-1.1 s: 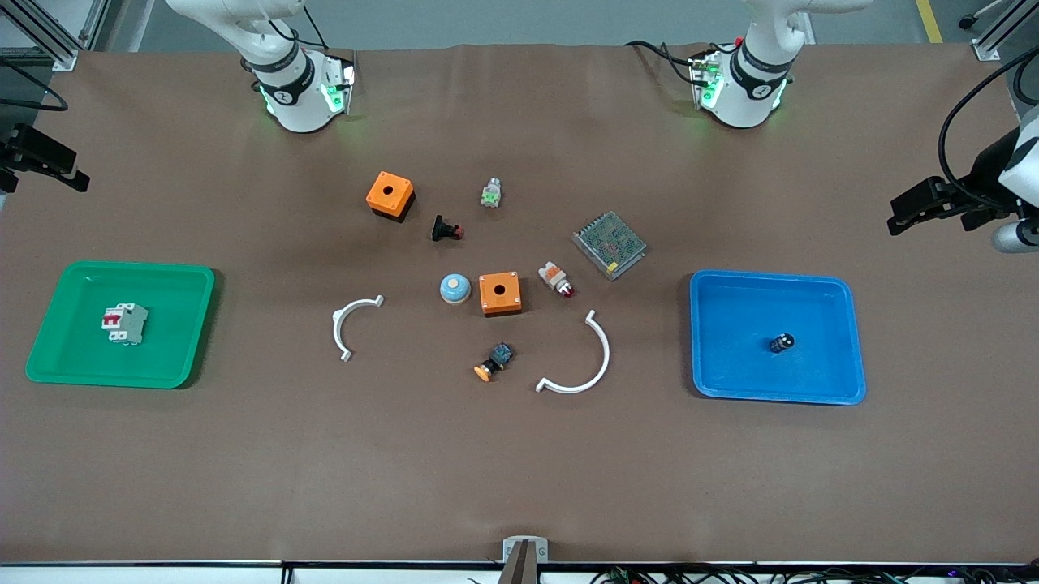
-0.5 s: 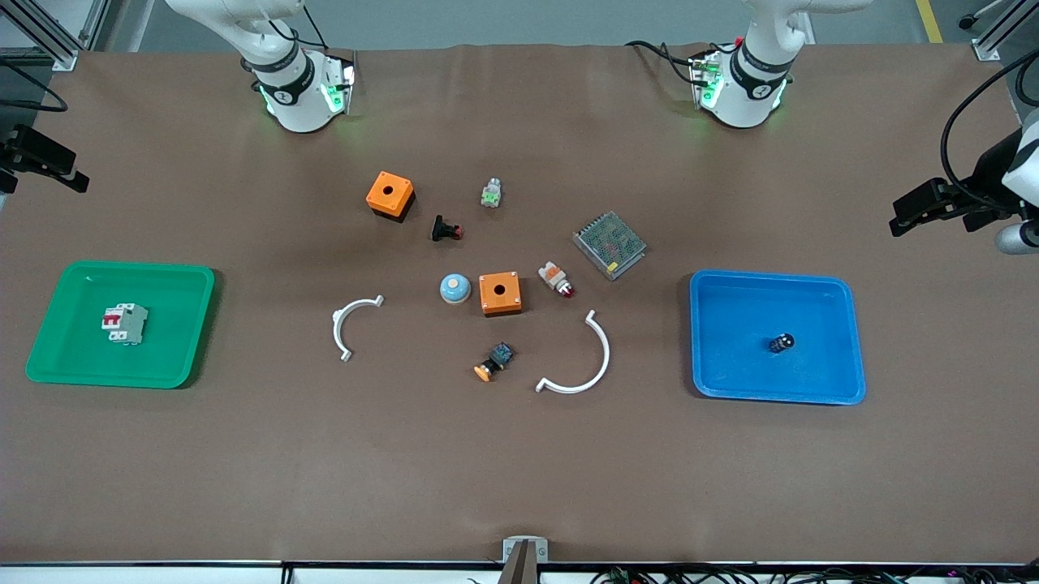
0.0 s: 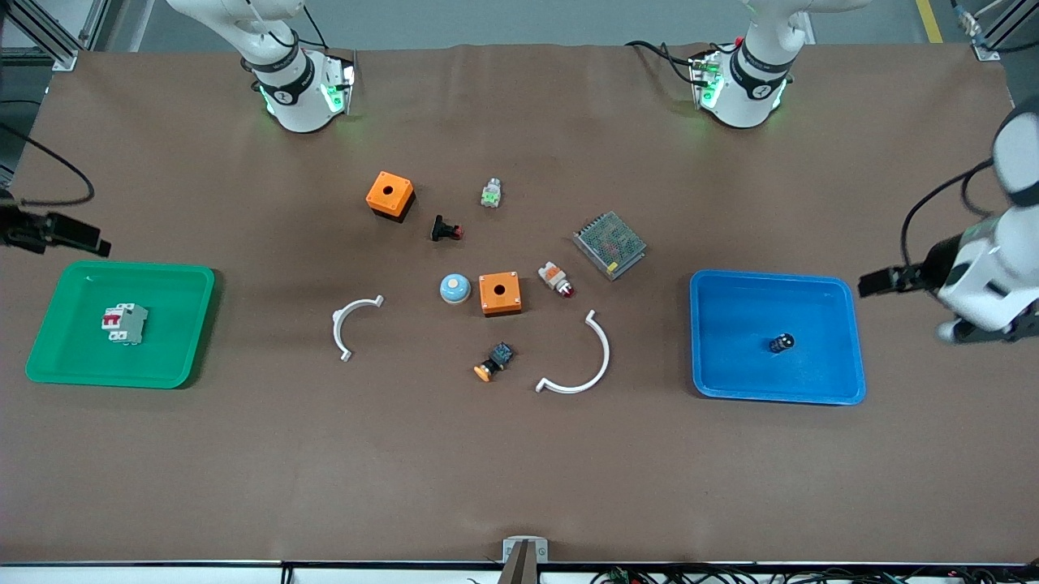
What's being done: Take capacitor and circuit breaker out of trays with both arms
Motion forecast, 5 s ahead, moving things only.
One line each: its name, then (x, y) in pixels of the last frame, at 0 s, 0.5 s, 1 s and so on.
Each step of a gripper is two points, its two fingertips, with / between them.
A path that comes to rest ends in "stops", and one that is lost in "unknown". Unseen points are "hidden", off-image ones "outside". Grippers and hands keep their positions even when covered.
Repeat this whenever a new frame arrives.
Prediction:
white and red circuit breaker: (125, 323) (125, 323) (125, 323) (125, 323) (125, 323) (125, 323) (133, 328) (260, 331) (370, 334) (394, 348) (407, 362)
small black capacitor: (781, 342) (781, 342) (781, 342) (781, 342) (781, 342) (777, 342) (772, 343) (693, 334) (591, 336) hidden hidden
robot's left gripper: (862, 292)/(919, 286) (803, 353)/(851, 347) (773, 355)/(818, 352) (759, 349)/(802, 346) (759, 343)/(794, 341) (769, 344)/(784, 343) (768, 348)/(784, 347) (691, 337)/(708, 334) (590, 335)/(606, 330) (571, 340)/(585, 335) (570, 342)/(584, 337)
robot's right gripper: (46, 247)/(105, 250) (24, 314)/(79, 315) (60, 349)/(108, 343) (85, 341)/(129, 332) (99, 331)/(140, 324) (118, 328)/(135, 325) (123, 335)/(141, 333) (254, 336)/(273, 337) (365, 336)/(382, 340) (393, 349)/(410, 353) (399, 365)/(416, 367)

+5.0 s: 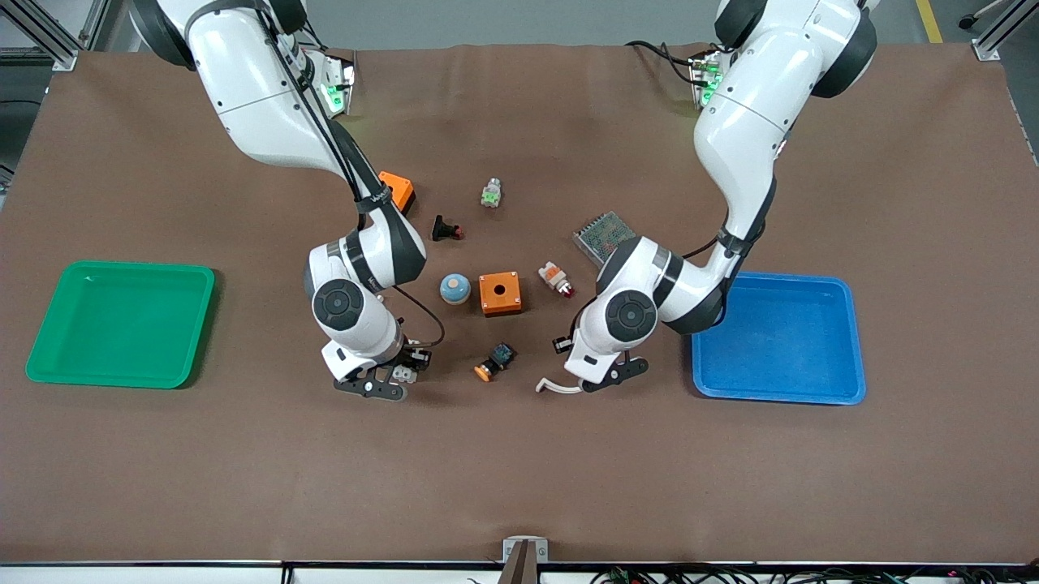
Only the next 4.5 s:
robot's left gripper: (570, 342)/(584, 337) (559, 353)/(595, 339) (639, 336)/(687, 321) (799, 278)/(855, 272) (877, 227)/(937, 221) (882, 223)/(944, 217) (889, 224)/(951, 217) stops
robot's right gripper: (398, 364)/(416, 367) (386, 360)/(421, 365) (319, 357)/(368, 360) (161, 306)/(220, 307) (73, 270)/(134, 269) (66, 268)/(126, 269) (51, 267)/(110, 267) (44, 251)/(105, 251) (28, 225)/(92, 223) (38, 210)/(101, 207)

